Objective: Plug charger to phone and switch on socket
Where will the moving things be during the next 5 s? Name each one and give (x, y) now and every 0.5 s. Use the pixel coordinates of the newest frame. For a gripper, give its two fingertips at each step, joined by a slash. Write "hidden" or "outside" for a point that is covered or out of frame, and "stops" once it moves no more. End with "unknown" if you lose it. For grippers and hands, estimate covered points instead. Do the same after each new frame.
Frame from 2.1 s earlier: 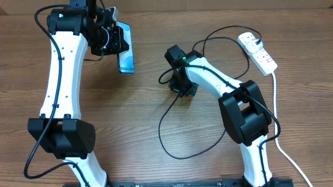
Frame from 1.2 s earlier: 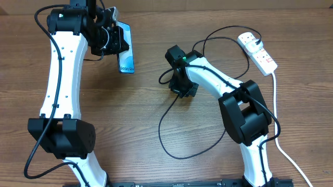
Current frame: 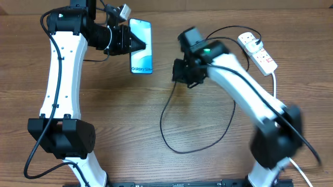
Galaxy smartphone: (141, 46) (137, 35) (138, 32) (143, 36) (147, 40) (149, 41) (149, 41) (149, 42) (150, 41) (151, 42) (154, 43)
black charger cable plug: (176, 78) (164, 81) (159, 82) (157, 81) (155, 80) (154, 79) stops
robot's left gripper: (144, 45)/(144, 45) (138, 29)/(138, 29) (140, 30)/(140, 30) (149, 37)/(149, 37) (151, 39)/(151, 39) (151, 40)/(151, 40) (152, 40)/(152, 40) (153, 40)/(153, 40) (153, 40)/(153, 40) (153, 40)/(153, 40) (157, 42)/(157, 42)
robot's right gripper: (176, 78)/(176, 78) (165, 91)/(165, 91) (157, 91)/(157, 91) (156, 90)/(156, 90) (155, 90)/(155, 90) (154, 88)/(154, 88) stops

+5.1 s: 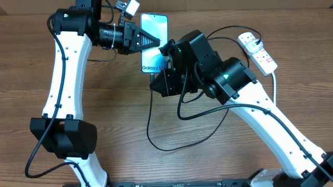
Galaxy smartphone: (155, 43) (151, 40) (152, 42) (152, 42) (152, 42) (152, 42) (152, 43) (152, 44) (152, 44) (152, 44) (147, 44)

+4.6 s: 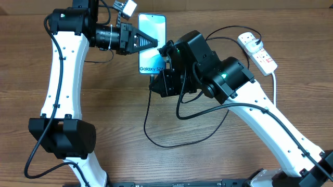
Galaxy smartphone: (152, 44) (146, 44) (140, 45) (132, 45) (122, 51) (125, 60) (118, 63) (102, 68) (99, 69) stops
black charger cable plug: (152, 78) (150, 75) (149, 72) stops
robot's left gripper: (155, 43)/(155, 43) (156, 43)/(156, 43) (155, 45)/(155, 45) (128, 46)/(128, 46) (122, 51)/(122, 51) (126, 60)/(126, 60) (117, 63)/(117, 63) (103, 69)/(103, 69) (98, 70)/(98, 70) stops
robot's right gripper: (153, 88)/(153, 88) (153, 87)/(153, 87) (153, 86)/(153, 86) (160, 75)/(177, 76) (168, 67)/(193, 73) (165, 62)/(187, 66) (152, 53)/(173, 57) (136, 61)/(151, 64) (146, 67)/(156, 69) (148, 69)/(155, 71) (147, 70)/(154, 72)

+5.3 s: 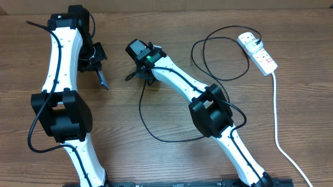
Galaxy smartphone: (98, 69) (99, 69) (99, 69) (100, 68) (100, 68) (100, 68) (100, 68) (100, 68) (104, 68) (121, 55) (127, 40)
black charger cable plug: (148, 71) (153, 73) (156, 72) (158, 71) (160, 71) (159, 71) (159, 71) (159, 71) (158, 71) (157, 76) (154, 80)
robot's left gripper: (99, 70)/(99, 70) (100, 70)/(100, 70) (101, 69)/(101, 69) (101, 69)/(101, 69) (101, 69)/(101, 69) (101, 69)/(101, 69) (101, 69)/(101, 69) (101, 69)/(101, 69) (106, 67)/(106, 67) (134, 51)/(134, 51) (132, 35)/(132, 35)
robot's right gripper: (148, 72)/(154, 73) (153, 74)/(159, 75) (160, 70)/(164, 71) (159, 70)/(162, 72) (159, 71)/(162, 72) (160, 72)/(161, 72) (156, 73)/(160, 74) (158, 74)/(159, 74) (157, 75)/(157, 75) (158, 73)/(158, 73) (158, 84)/(158, 84)

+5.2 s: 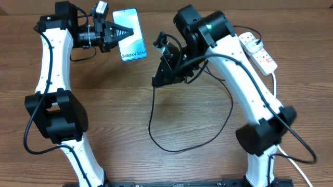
Galaxy smartphone: (129, 34) (131, 36) (133, 40) (132, 43) (128, 49) (123, 56) (121, 57) (120, 59) stops
black charger cable plug: (153, 81) (157, 79) (162, 75) (164, 73) (164, 73) (164, 73) (164, 74) (164, 74) (166, 76) (169, 76) (170, 75)
robot's left gripper: (132, 32)/(132, 32) (136, 32)/(136, 32) (136, 38)/(136, 38) (135, 40)/(135, 40) (131, 49)/(131, 49) (122, 57)/(122, 57) (121, 59)/(121, 59) stops
robot's right gripper: (156, 86)/(156, 86) (157, 98)/(157, 98) (169, 95)/(169, 95) (182, 78)/(193, 83) (172, 67)/(188, 72) (168, 62)/(179, 66) (159, 77)/(167, 79) (164, 77)/(169, 79) (166, 80)/(169, 81) (168, 80)/(169, 80) (169, 78)/(171, 79)

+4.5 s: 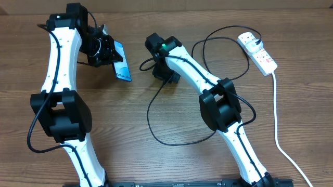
Galaxy smartphone: (121, 60) (121, 60) (121, 60) (127, 53) (138, 42) (143, 41) (148, 41) (152, 44) (155, 46) stops
black charger cable plug: (169, 76) (170, 75) (170, 75) (170, 72) (170, 69) (157, 83) (151, 89) (154, 82) (156, 77) stops
robot's left gripper: (121, 60)/(121, 60) (121, 60)/(121, 60) (121, 60)/(121, 60) (128, 57)/(128, 57) (141, 39)/(141, 39) (141, 35)/(141, 35) (151, 38)/(151, 38) (153, 41)/(153, 41) (158, 44)/(158, 44) stops
robot's right gripper: (168, 80)/(169, 80) (169, 78)/(171, 79) (170, 77)/(170, 77) (172, 79)/(172, 79) (172, 77)/(172, 77) (162, 108)/(162, 108) (153, 97)/(153, 97) (158, 86)/(158, 86) stops

